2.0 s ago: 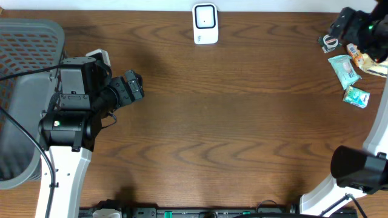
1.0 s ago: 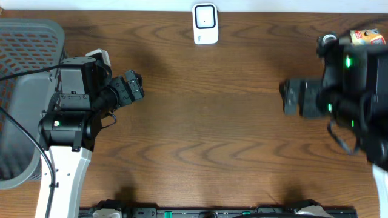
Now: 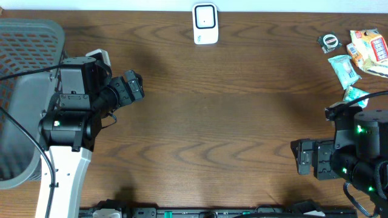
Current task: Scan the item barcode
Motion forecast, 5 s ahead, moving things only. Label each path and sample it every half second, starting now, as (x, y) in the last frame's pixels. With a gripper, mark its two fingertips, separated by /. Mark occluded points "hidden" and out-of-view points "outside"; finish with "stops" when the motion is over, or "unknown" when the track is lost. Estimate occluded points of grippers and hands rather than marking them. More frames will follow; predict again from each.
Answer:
robot's right gripper: (294, 142)/(336, 139) (290, 130)/(331, 123) (289, 132)/(328, 125) (284, 122)/(322, 117) (278, 122)/(315, 115) (280, 125)/(314, 121) stops

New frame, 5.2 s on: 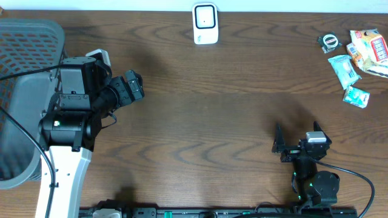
robot's left gripper: (110, 88)/(140, 78) (108, 108)/(139, 99) (125, 121)/(154, 128) (114, 121)/(146, 129) (114, 121)/(146, 127) (102, 125)/(133, 123) stops

